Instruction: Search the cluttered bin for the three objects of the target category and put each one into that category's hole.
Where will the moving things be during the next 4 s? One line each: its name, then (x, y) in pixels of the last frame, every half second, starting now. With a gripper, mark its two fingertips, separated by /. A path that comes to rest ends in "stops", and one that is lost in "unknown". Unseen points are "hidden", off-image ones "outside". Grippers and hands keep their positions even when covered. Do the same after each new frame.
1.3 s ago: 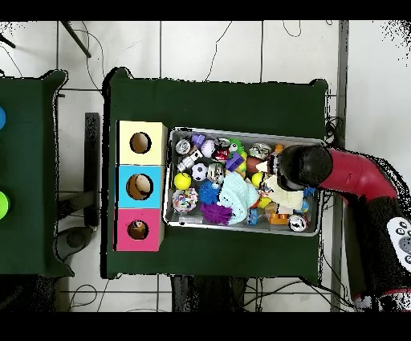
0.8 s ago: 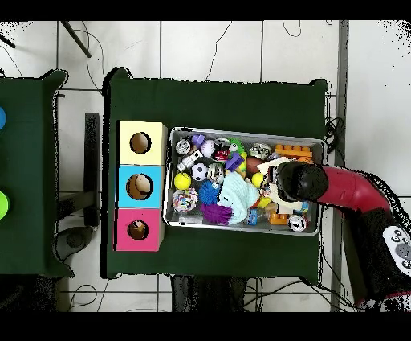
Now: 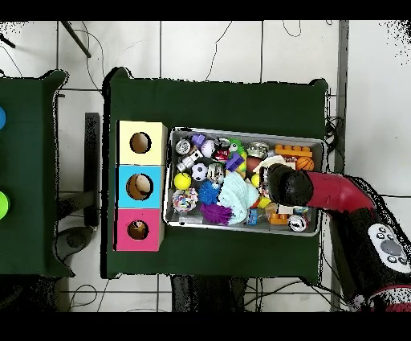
cream cloth: (277, 184) (261, 185) (240, 189) (234, 193) (235, 195) stops
gripper: (273, 170)/(273, 170) (256, 174)/(256, 174) (242, 183)/(242, 183) (240, 185)/(241, 185) (244, 189)/(244, 189) (244, 191)/(244, 191) (240, 192)/(240, 192) (228, 188)/(228, 188) (217, 182)/(217, 182)

